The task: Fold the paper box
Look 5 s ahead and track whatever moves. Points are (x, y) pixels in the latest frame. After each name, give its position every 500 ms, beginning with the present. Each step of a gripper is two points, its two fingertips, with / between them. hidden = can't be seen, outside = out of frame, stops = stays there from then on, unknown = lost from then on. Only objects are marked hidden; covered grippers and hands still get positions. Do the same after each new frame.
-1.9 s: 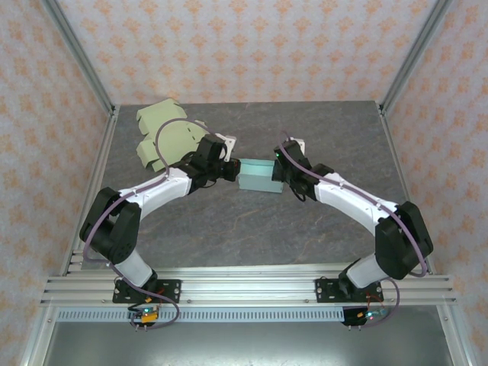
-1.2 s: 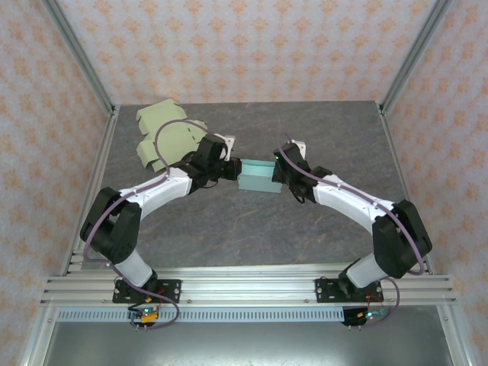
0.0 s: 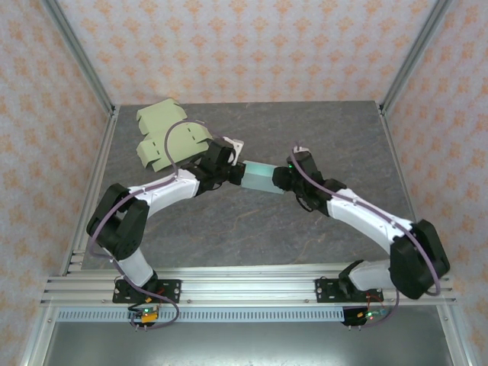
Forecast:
light blue paper box: (264, 177) (266, 176) (268, 177) (269, 178) (270, 180) (270, 180) (272, 178) (274, 175) (276, 173) (276, 177) (277, 188)
robot's left gripper: (242, 169)/(242, 169) (244, 168)/(244, 168) (241, 171)/(251, 173) (243, 160)/(254, 161) (243, 170)/(254, 174) (242, 169)/(254, 174) (247, 174)/(259, 180) (252, 172)/(262, 179) (251, 171)/(262, 178) (250, 173)/(260, 182) (243, 179)/(254, 190)
robot's right gripper: (278, 173)/(289, 174) (283, 163)/(293, 180) (286, 171)/(290, 178) (291, 172)/(297, 184) (292, 154)/(300, 168) (286, 163)/(292, 173) (286, 162)/(291, 172) (299, 154)/(305, 166) (297, 161)/(303, 173) (311, 145)/(316, 162) (307, 156)/(313, 178)

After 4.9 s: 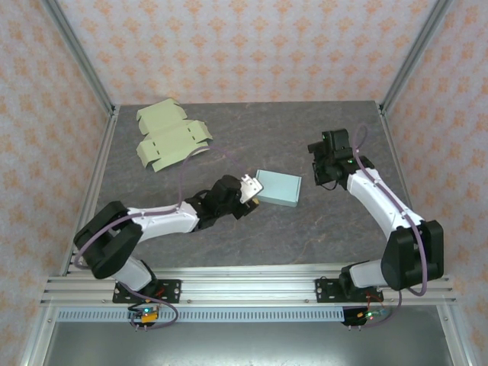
light blue paper box: (278, 188) (276, 188) (286, 173) (312, 141) (316, 142) (322, 140) (329, 136) stops
robot's left gripper: (246, 188)/(255, 199) (240, 177)/(252, 180) (259, 177)/(267, 176) (290, 149)/(300, 146) (255, 137)/(267, 136) (182, 142)/(200, 140) (154, 166)/(172, 161) (131, 167)/(157, 153) (135, 172)/(154, 154) (150, 167)/(152, 143) (149, 160)/(148, 142)
robot's right gripper: (312, 151)/(316, 172) (290, 185)/(306, 200) (284, 180)/(298, 192) (320, 126)/(337, 137) (310, 164)/(328, 174) (302, 151)/(323, 147) (313, 127)/(333, 128) (300, 128)/(320, 131) (268, 133)/(284, 139) (270, 140)/(287, 145) (270, 141)/(287, 146)

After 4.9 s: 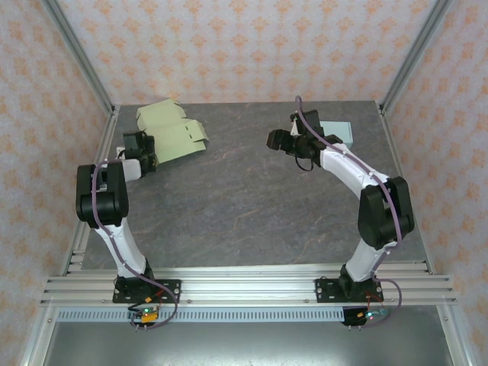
light green paper box blank: (168, 133) (166, 133) (159, 135) (171, 139) (197, 143) (211, 146) (214, 149) (211, 150) (209, 151) (220, 159) (229, 181)
robot's left gripper: (150, 161)/(149, 142) (147, 158)/(148, 149) (143, 151)/(143, 149) (137, 139)/(138, 137) (178, 114)/(179, 114) (217, 140)/(217, 139) (206, 130)/(206, 130) (204, 132)/(204, 132) (199, 136)/(212, 125) (150, 114)/(180, 100) (189, 150)/(214, 143)
robot's right gripper: (271, 141)/(288, 146) (269, 141)/(285, 146) (268, 140)/(283, 146) (264, 136)/(278, 143) (265, 134)/(280, 140) (270, 152)/(287, 154) (228, 178)/(245, 166) (212, 174)/(227, 160) (222, 163)/(222, 163) (249, 157)/(249, 156) (265, 169)/(270, 163)

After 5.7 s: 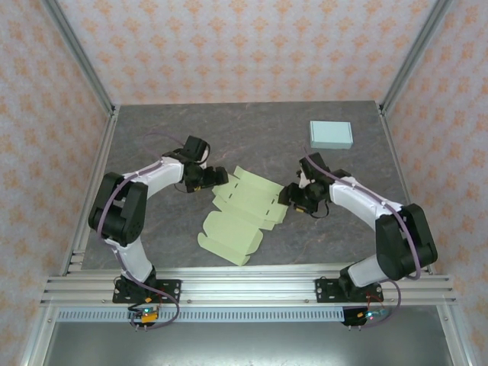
light green paper box blank: (242, 213) (246, 210) (263, 195) (272, 181) (268, 180) (268, 180) (268, 181) (267, 180) (267, 180) (268, 182) (272, 186)
robot's left gripper: (202, 186)/(224, 181) (213, 187)/(215, 187) (226, 181)/(226, 181) (234, 171)/(234, 171) (230, 169)/(230, 169) (230, 169)/(230, 169) (220, 169)/(230, 170) (200, 169)/(215, 168) (209, 179)/(223, 181) (228, 174)/(239, 178) (233, 174)/(245, 178)
robot's right gripper: (281, 202)/(294, 207) (282, 203)/(283, 203) (287, 176)/(296, 176) (294, 148)/(311, 167) (273, 135)/(277, 159) (269, 138)/(272, 156) (267, 145)/(268, 146) (263, 146)/(263, 147) (259, 151)/(259, 151) (260, 154)/(260, 154) (266, 156)/(266, 156)

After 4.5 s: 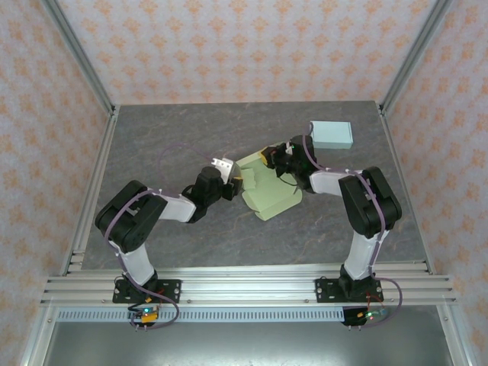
light green paper box blank: (268, 182) (272, 186) (272, 189) (271, 190) (271, 189) (271, 188) (269, 181) (268, 174) (268, 174) (267, 174) (262, 175)
robot's left gripper: (228, 174)/(239, 178) (233, 174)/(245, 178) (232, 180)/(245, 184) (231, 183)/(244, 188) (243, 182)/(255, 187) (242, 182)/(250, 185) (242, 180)/(245, 181) (243, 179)/(246, 180) (212, 154)/(223, 154) (200, 165)/(213, 163) (199, 174)/(213, 172)
robot's right gripper: (260, 154)/(260, 154) (266, 156)/(266, 156) (266, 158)/(266, 158) (264, 161)/(264, 161) (264, 161)/(264, 161) (265, 160)/(265, 160) (263, 159)/(263, 162) (270, 146)/(272, 155) (272, 126)/(285, 119) (270, 140)/(279, 127) (272, 146)/(272, 145)

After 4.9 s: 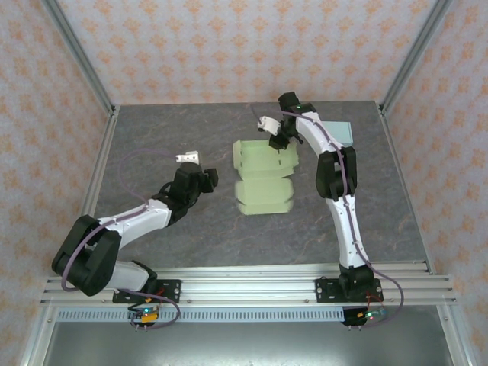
light green paper box blank: (265, 175) (251, 172) (251, 188) (246, 184) (245, 185) (245, 186) (245, 188) (244, 190) (240, 193) (237, 195) (235, 196)
robot's left gripper: (199, 173)/(212, 171) (194, 172)/(208, 170) (196, 175)/(208, 173) (209, 173)/(219, 174) (213, 174)/(223, 176) (222, 170)/(231, 174) (221, 172)/(231, 176) (226, 171)/(230, 173) (228, 172)/(228, 172) (224, 173)/(230, 175) (207, 176)/(218, 179)
robot's right gripper: (272, 146)/(273, 143) (271, 145)/(271, 145) (270, 155)/(270, 154) (261, 152)/(261, 152) (259, 159)/(259, 159) (260, 160)/(260, 160) (263, 163)/(263, 163) (262, 166)/(262, 166) (259, 172)/(259, 172) stops

